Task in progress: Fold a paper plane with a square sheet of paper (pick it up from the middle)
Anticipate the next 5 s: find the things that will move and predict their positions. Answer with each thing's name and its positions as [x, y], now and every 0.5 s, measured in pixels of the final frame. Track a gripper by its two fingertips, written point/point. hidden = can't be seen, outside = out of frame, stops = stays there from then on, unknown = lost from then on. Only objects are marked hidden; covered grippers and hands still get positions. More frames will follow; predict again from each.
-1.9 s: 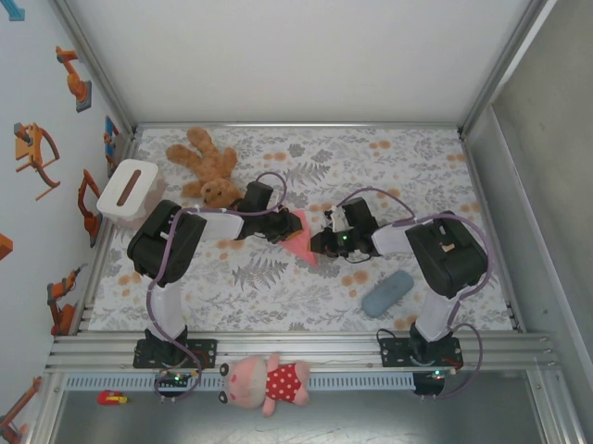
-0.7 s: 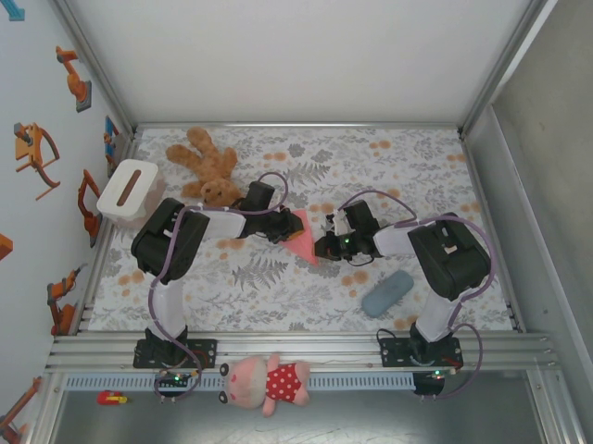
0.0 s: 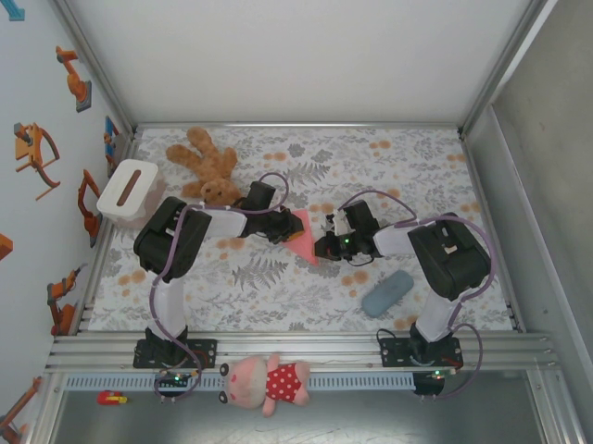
robot's right gripper: [312, 253]/[313, 253] [312, 252]/[314, 253] [314, 247]/[317, 248] [306, 252]/[309, 253] [310, 244]/[317, 245] [307, 247]/[312, 248] [302, 242]/[307, 243] stops

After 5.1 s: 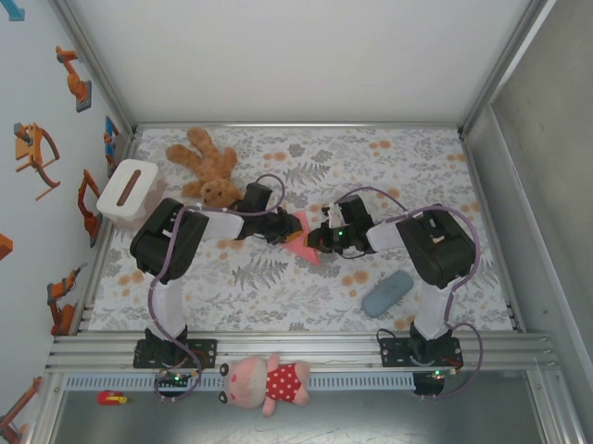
robot's right gripper: [304, 244]/[304, 244] [308, 244]/[311, 246] [314, 254]/[315, 255] [315, 255]/[316, 256] [315, 255]/[316, 256] [319, 249]/[323, 251] [318, 255]/[324, 257] stops

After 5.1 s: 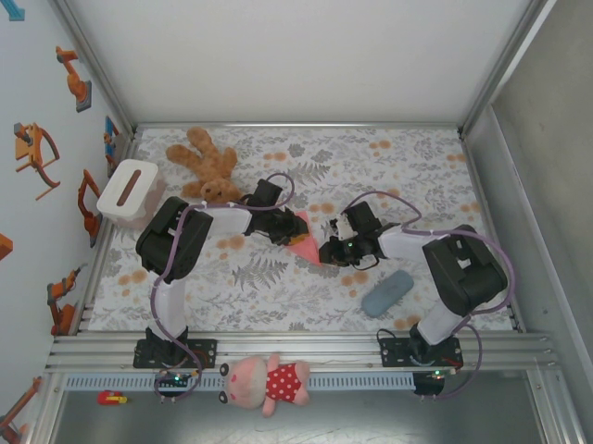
robot's left gripper: [304, 239]/[309, 236] [304, 239]/[309, 235] [304, 239]/[310, 235] [303, 238]/[309, 234] [303, 231]/[308, 228] [303, 227]/[308, 224] stops
robot's right gripper: [318, 260]/[321, 260] [317, 261]/[319, 262] [317, 263]/[318, 263] [317, 263]/[318, 263] [317, 263]/[318, 263] [318, 263]/[318, 263] [319, 256]/[323, 258] [308, 242]/[309, 243] [308, 246]/[309, 246] stops

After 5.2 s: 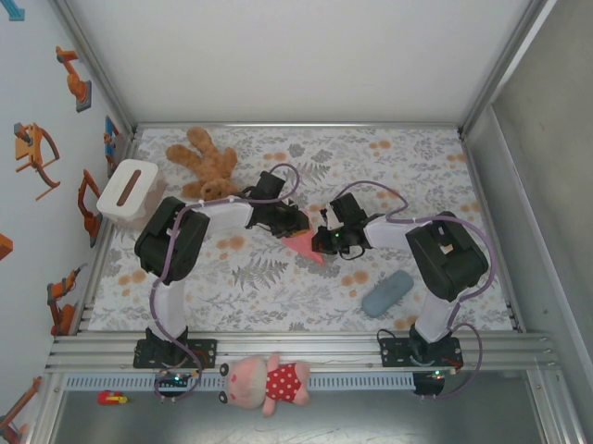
robot's left gripper: [306, 231]/[310, 230] [298, 230]/[302, 228] [275, 207]/[279, 206] [298, 219]/[301, 218] [298, 228]/[300, 227] [298, 228]/[300, 227] [297, 229]/[299, 228] [297, 229]/[299, 228] [297, 229]/[299, 228] [297, 227]/[303, 225] [269, 221]/[284, 213]
robot's right gripper: [313, 248]/[313, 248] [313, 249]/[313, 249] [313, 249]/[313, 249] [313, 249]/[314, 249] [311, 247]/[311, 247] [306, 246]/[307, 246] [315, 255]/[315, 255] [321, 262]/[321, 262] [325, 267]/[325, 267] [326, 258]/[327, 258] [308, 231]/[314, 232]

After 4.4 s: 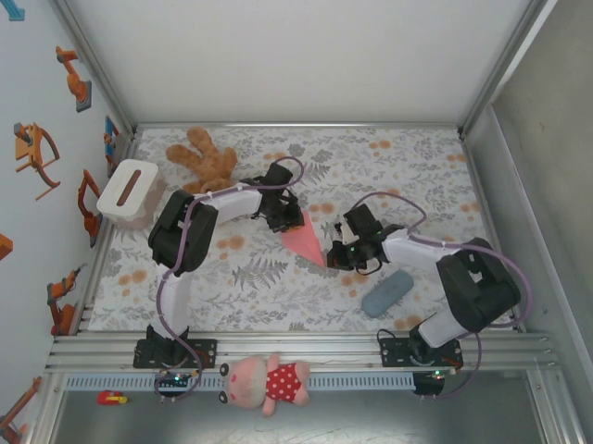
pink folded paper: [301, 236] [299, 235] [298, 235] [295, 219] [292, 191] [293, 180] [292, 180] [286, 181] [275, 184] [265, 198] [268, 204]
robot's left gripper: [298, 228]/[301, 226] [277, 218]/[291, 211] [261, 226]/[276, 215] [269, 214]/[283, 203] [295, 202]/[302, 198] [300, 199]/[303, 197] [301, 199]/[302, 198] [293, 202]/[294, 202] [279, 202]/[281, 203] [265, 215]/[266, 216] [267, 223]/[271, 226]
robot's right gripper: [328, 264]/[328, 264] [311, 233]/[318, 234] [303, 231]/[305, 232] [303, 202]/[303, 202] [298, 181]/[298, 181] [302, 177]/[302, 177] [303, 177]/[304, 177] [320, 180]/[325, 186] [343, 191]/[353, 195] [357, 195]/[366, 198] [365, 194]/[374, 197]

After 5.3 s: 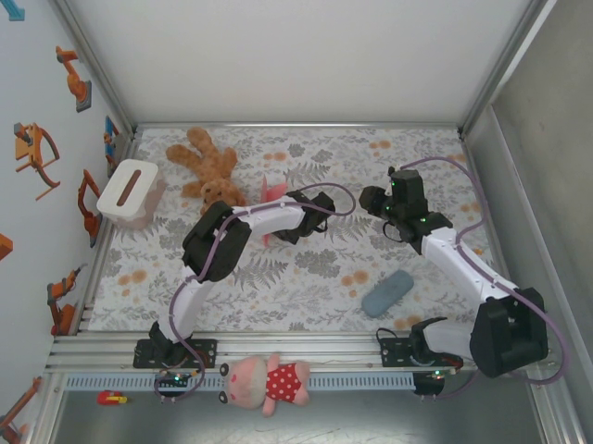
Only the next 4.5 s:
pink folded paper: [271, 206] [268, 212] [266, 210] [263, 211] [265, 210] [283, 203] [296, 207] [303, 218] [305, 221] [307, 224]
robot's left gripper: [271, 225]/[276, 228] [278, 215]/[293, 221] [238, 217]/[264, 214] [190, 232]/[218, 216] [193, 238]/[220, 221] [212, 233]/[238, 219] [254, 229]/[271, 221] [281, 228]/[289, 224] [297, 230]/[302, 228] [301, 234]/[304, 232]
robot's right gripper: [364, 194]/[374, 198] [362, 196]/[375, 202] [327, 204]/[340, 208] [258, 209]/[273, 207] [256, 207]/[265, 205] [277, 200]/[277, 200] [298, 216]/[299, 216] [305, 219]/[306, 219] [309, 222]/[309, 222] [309, 223]/[309, 223]

